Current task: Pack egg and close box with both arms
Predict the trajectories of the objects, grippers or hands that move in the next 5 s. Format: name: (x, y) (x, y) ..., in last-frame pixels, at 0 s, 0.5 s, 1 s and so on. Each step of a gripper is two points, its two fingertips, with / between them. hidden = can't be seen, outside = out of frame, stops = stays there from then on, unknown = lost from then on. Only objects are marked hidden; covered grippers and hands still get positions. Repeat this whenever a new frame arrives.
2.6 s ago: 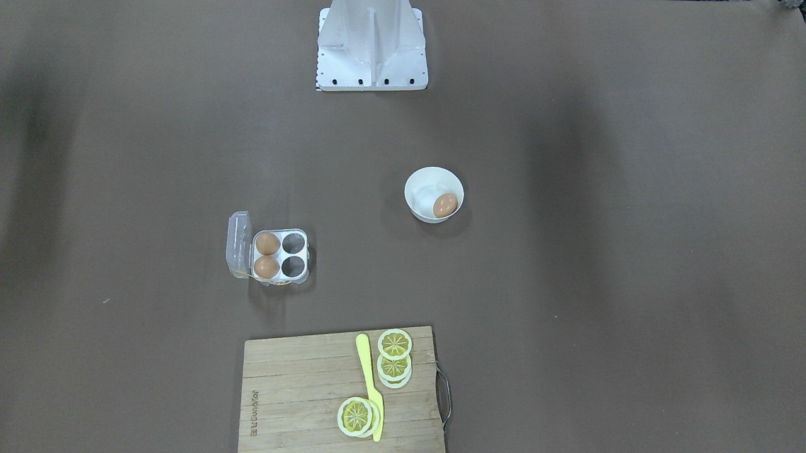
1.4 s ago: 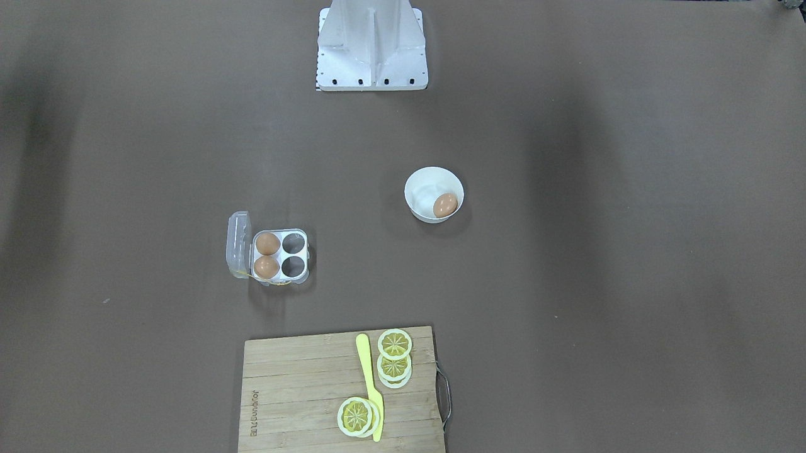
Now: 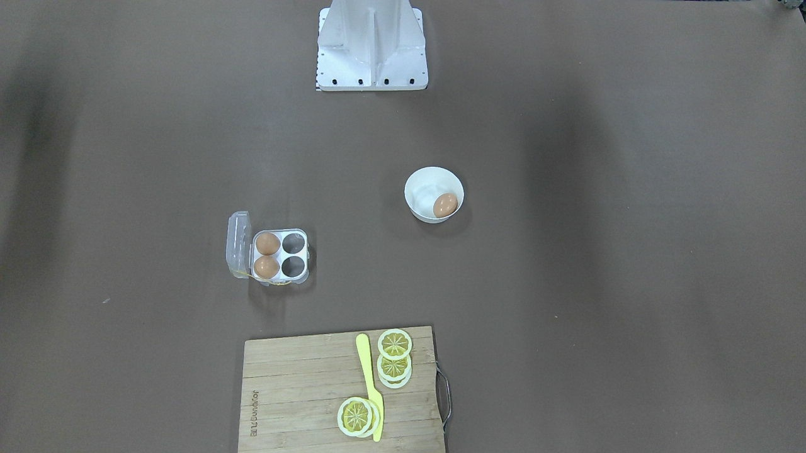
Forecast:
brown egg: (445, 205) (445, 205) (445, 205) (445, 205) (445, 205) (445, 205) (443, 205) (440, 205) (437, 205) (434, 201) (429, 198)
robot's left gripper: outside outside/(763, 148) (632, 161)/(582, 142) (506, 171)/(470, 155) (476, 188)/(451, 174) (460, 196)/(438, 183) (456, 201)/(435, 189) (451, 204)/(431, 192) (448, 206)/(429, 194) (447, 206)/(430, 196) (442, 198)/(425, 187)

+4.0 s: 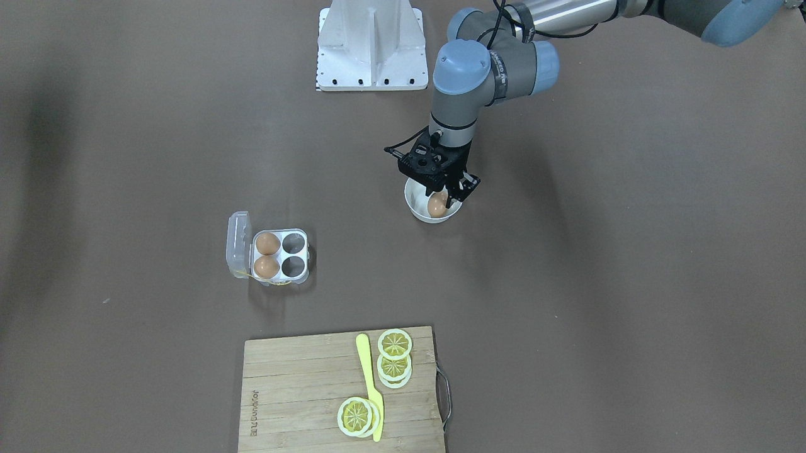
brown egg: (437, 205) (434, 201) (430, 198) (406, 202) (381, 206) (356, 213) (329, 224) (303, 236) (292, 246) (286, 242) (281, 238)
robot's left gripper: (448, 206)/(429, 194) (447, 206)/(430, 196) (442, 198)/(425, 188) (436, 182)/(418, 170) (409, 192)/(389, 181) (360, 217)/(339, 206) (329, 222)/(307, 212) (317, 235)/(297, 225) (305, 245)/(286, 237) (305, 245)/(287, 237) (292, 237)/(274, 229)

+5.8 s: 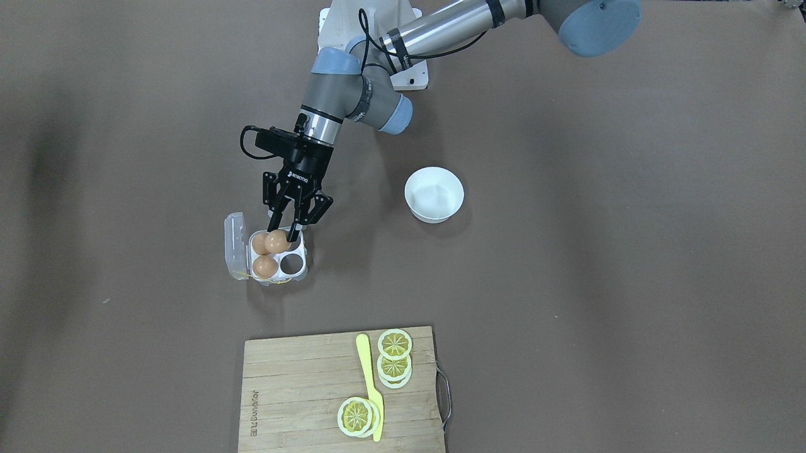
robot's left gripper: (288, 241)/(271, 232) (296, 242)/(279, 234) (293, 238)/(276, 229) (293, 235)/(273, 224) (294, 231)/(257, 209) (389, 294)/(340, 264) (603, 269)/(546, 253) (715, 230)/(658, 226) outside/(768, 220) outside outside
robot's right gripper: outside outside outside outside outside outside (5, 241)/outside (115, 244)/(57, 247) (149, 237)/(141, 238) (203, 228)/(203, 228) (243, 233)/(243, 233)

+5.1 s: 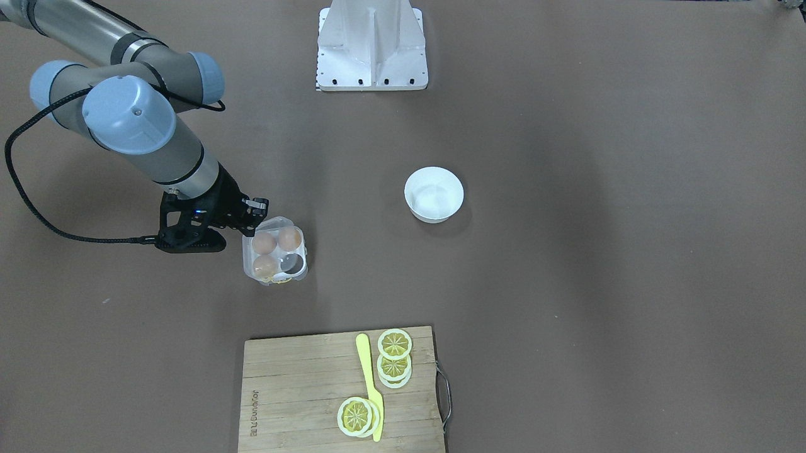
robot's right gripper: (250, 234)/(250, 234) (250, 239)/(250, 239) (69, 276)/(69, 276) outside outside outside outside outside outside outside outside

